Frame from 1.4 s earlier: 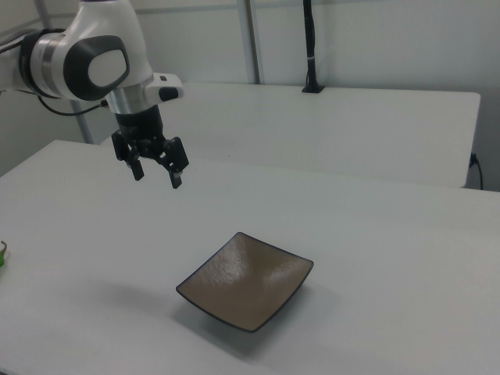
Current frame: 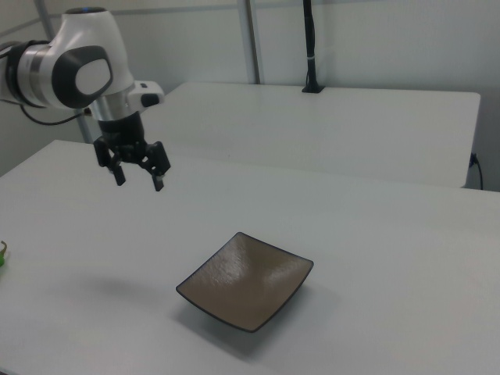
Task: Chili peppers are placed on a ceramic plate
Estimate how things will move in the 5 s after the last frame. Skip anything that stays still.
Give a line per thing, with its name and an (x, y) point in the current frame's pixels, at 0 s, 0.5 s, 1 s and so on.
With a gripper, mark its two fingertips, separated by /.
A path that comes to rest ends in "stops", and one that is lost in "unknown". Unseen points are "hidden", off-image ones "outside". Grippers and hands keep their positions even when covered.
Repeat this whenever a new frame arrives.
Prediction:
green chili pepper: (0, 262) (0, 262) (0, 262) (0, 262) (0, 262) (0, 262) (0, 262) (0, 262) (27, 255) (56, 248) (85, 241)
gripper: (159, 190)/(124, 185) (109, 207)/(76, 204) (51, 221)/(15, 219) (28, 236)/outside (6, 242)/outside outside outside outside (1, 263)/outside (31, 252)/(17, 253) (91, 239)/(76, 243)

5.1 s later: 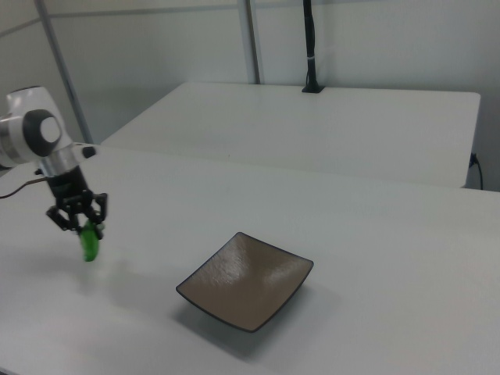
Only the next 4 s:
green chili pepper: (90, 240) (147, 235) (187, 248) (216, 272) (241, 291) stops
gripper: (99, 239)/(85, 242) (163, 235)/(148, 239) (214, 242)/(199, 246) (258, 255)/(238, 260) (267, 248)/(228, 255) (239, 225)/(202, 226) (187, 189)/(150, 184) (161, 182)/(127, 177) (162, 188)/(128, 182)

